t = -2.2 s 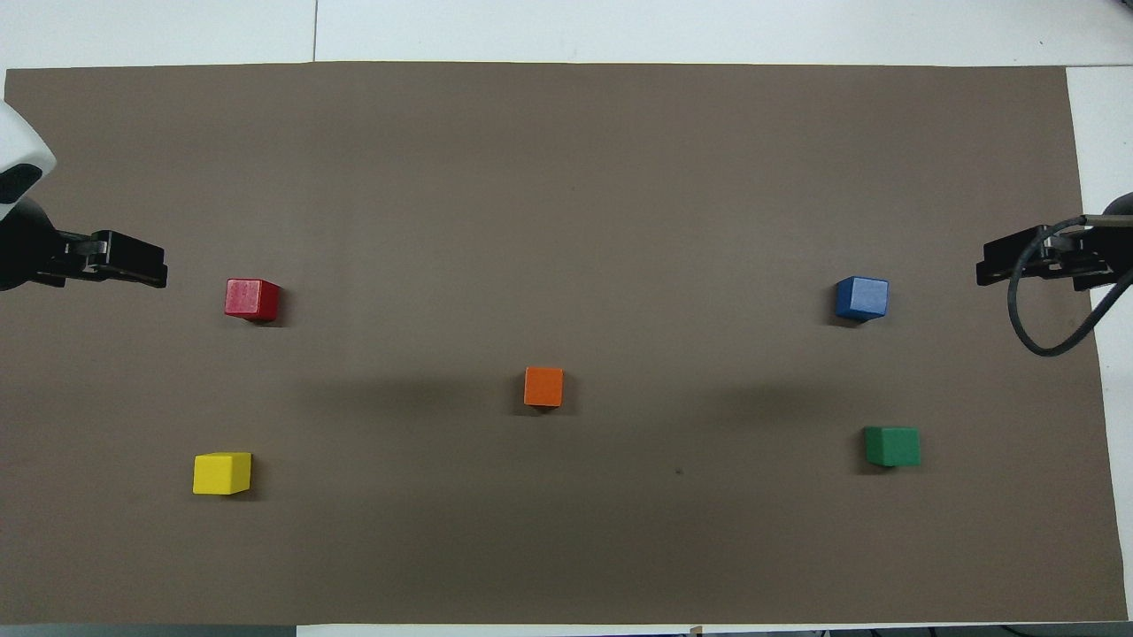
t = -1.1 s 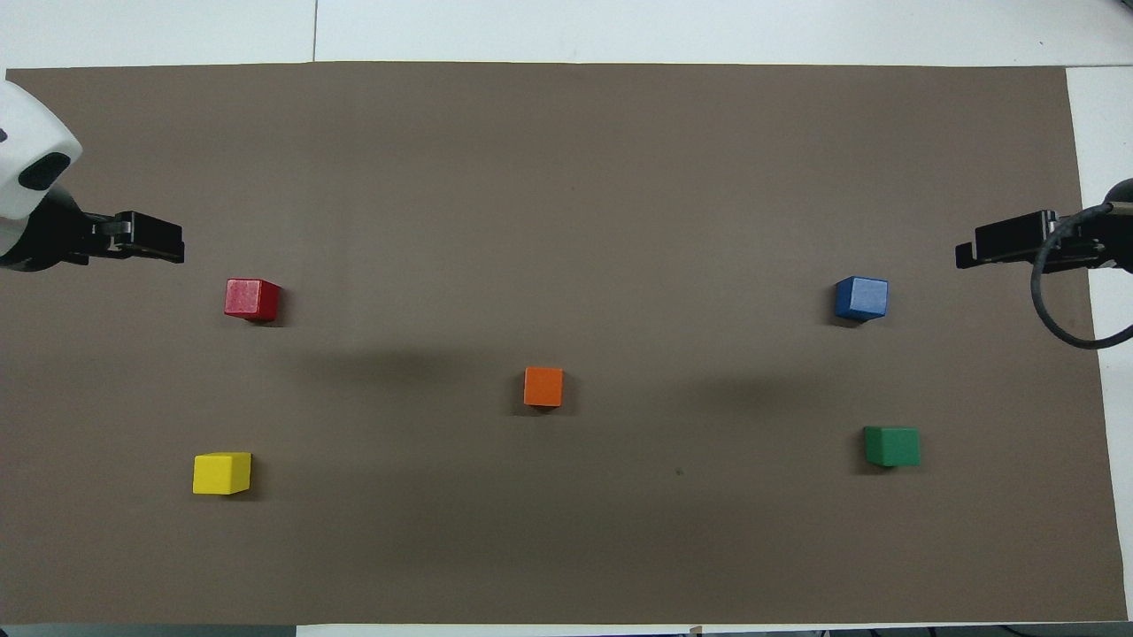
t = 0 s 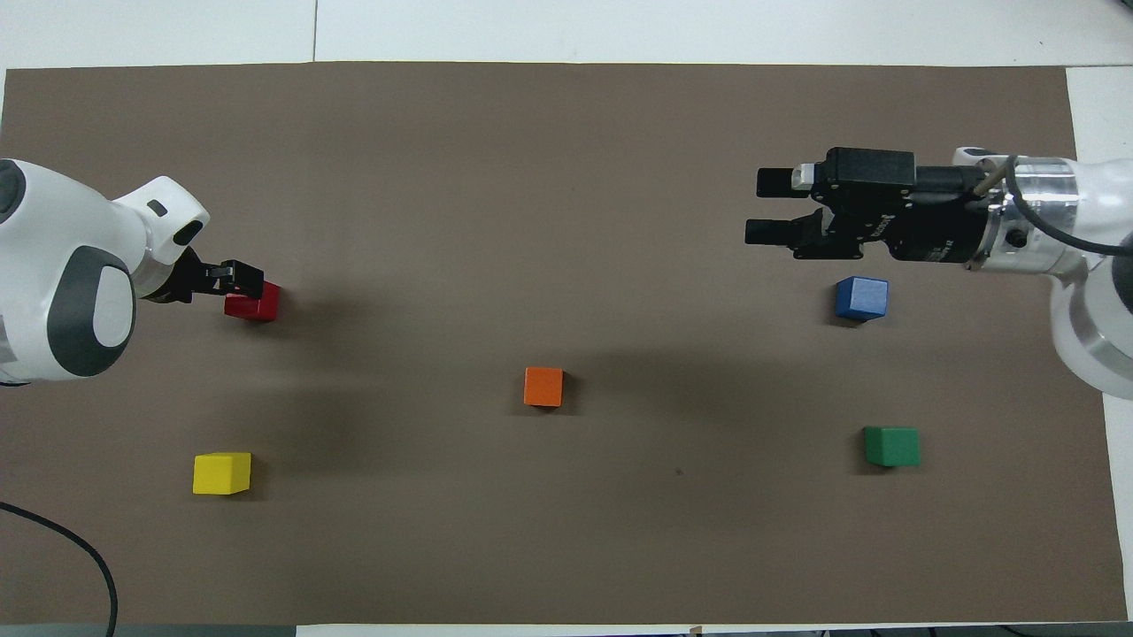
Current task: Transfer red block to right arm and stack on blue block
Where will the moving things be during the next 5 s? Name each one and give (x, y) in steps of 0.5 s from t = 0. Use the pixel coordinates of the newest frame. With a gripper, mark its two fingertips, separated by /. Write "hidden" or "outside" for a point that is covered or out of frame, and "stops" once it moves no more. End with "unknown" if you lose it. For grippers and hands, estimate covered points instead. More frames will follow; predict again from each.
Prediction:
red block: (253, 301) (253, 301) (258, 305) (251, 316) (317, 329) (405, 311) (470, 273) (522, 301) (524, 299) (531, 287) (540, 284)
robot's left gripper: (250, 288)/(184, 292) (272, 288)/(209, 291) (264, 291)/(229, 293) (259, 294)/(222, 309) (305, 316)/(271, 356) (405, 276)/(394, 335) (449, 243)/(457, 297) (518, 277)/(527, 331) (511, 267)/(522, 320) (520, 256)/(533, 308) (528, 252)/(541, 303)
robot's right gripper: (744, 229)/(754, 184) (663, 251)/(687, 222) (576, 249)/(628, 221) (541, 271)/(596, 246) (524, 281)/(576, 257) (519, 282)/(568, 260) (519, 281)/(567, 258) (519, 279)/(566, 256) (518, 277)/(566, 254) (512, 278)/(558, 255) (508, 268)/(535, 253)

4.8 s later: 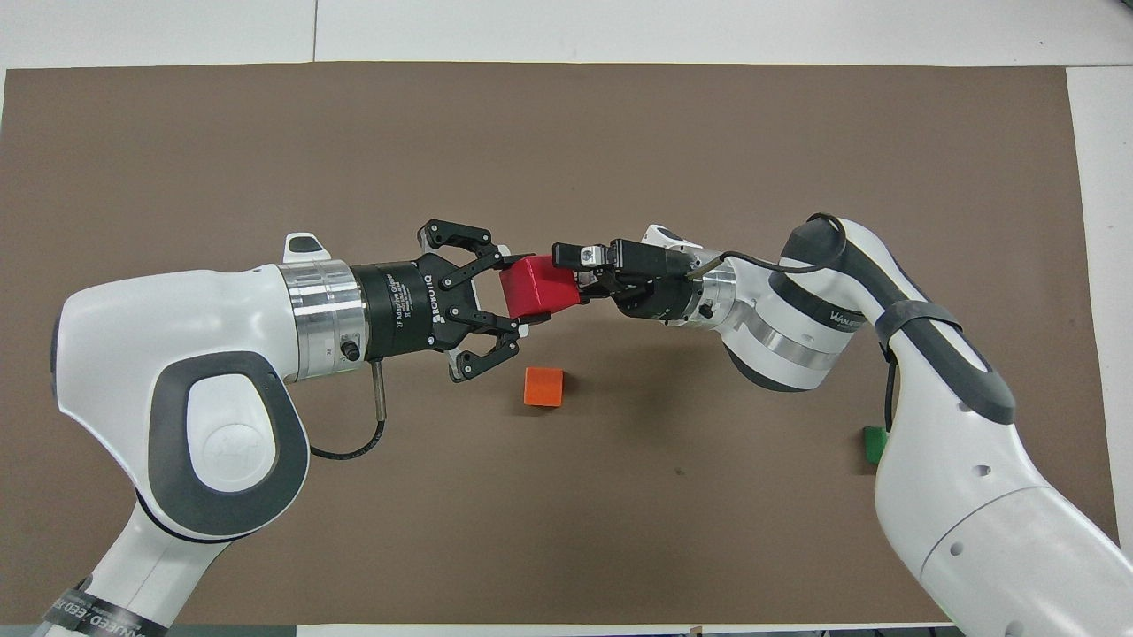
red block: (540, 287) (540, 280) (543, 272) (571, 234) (679, 215) (813, 202) (927, 201) (945, 205) (917, 227) (896, 265) (895, 278)
robot's left gripper: (528, 257)/(541, 308) (528, 250)/(541, 301) (516, 237)/(533, 299) (425, 216)/(441, 309) (272, 215)/(261, 299) (207, 223)/(150, 283) (205, 282)/(120, 303) (217, 289)/(131, 302) (217, 330)/(126, 343) (176, 305)/(81, 313) (181, 297)/(87, 303)
robot's right gripper: (510, 274)/(552, 253) (508, 265)/(533, 251) (508, 256)/(533, 242) (539, 220)/(558, 198) (648, 201)/(651, 173) (810, 188)/(790, 172) (936, 186)/(895, 183) (974, 185)/(923, 188) (931, 207)/(886, 208) (911, 250)/(869, 247) (910, 264)/(869, 259)

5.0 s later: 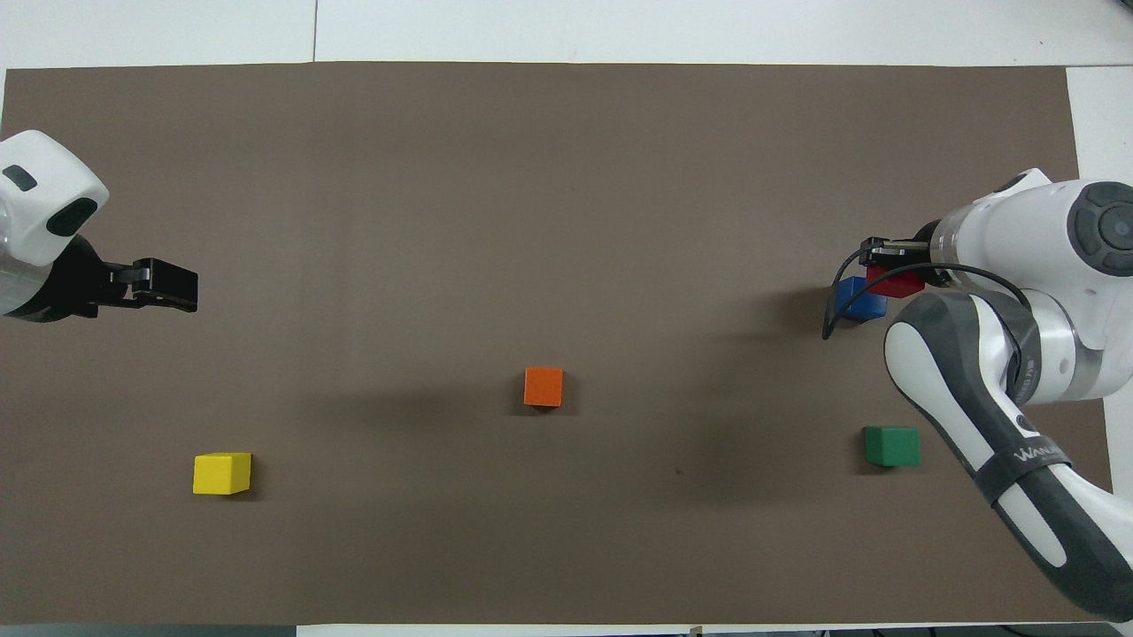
robot's right gripper: (911, 263)/(870, 258) (902, 273)/(862, 268) (898, 278)/(859, 274) (898, 279)/(859, 274) (898, 279)/(859, 274) (898, 279)/(859, 274) (898, 279)/(858, 274) (906, 288)/(844, 281) (917, 279)/(850, 271) (957, 261)/(879, 254) (1015, 286)/(925, 282)

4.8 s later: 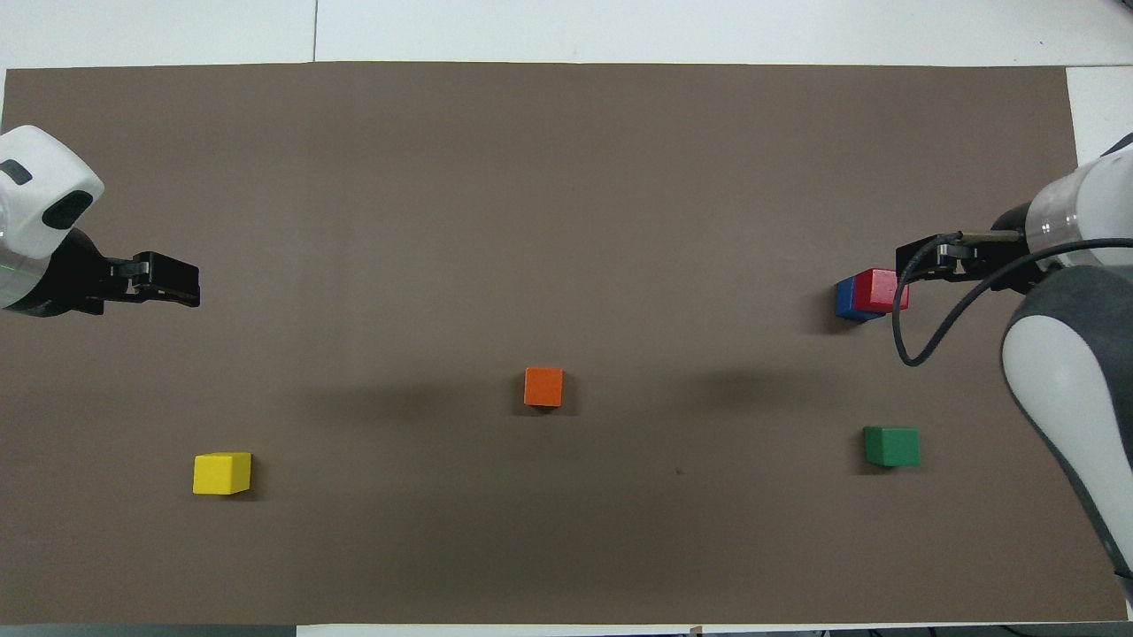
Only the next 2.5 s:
robot's right gripper: (990, 279)/(904, 273) (1039, 284)/(947, 282) (1041, 284)/(949, 281) (1050, 283)/(957, 280) (1053, 284)/(960, 280) unknown

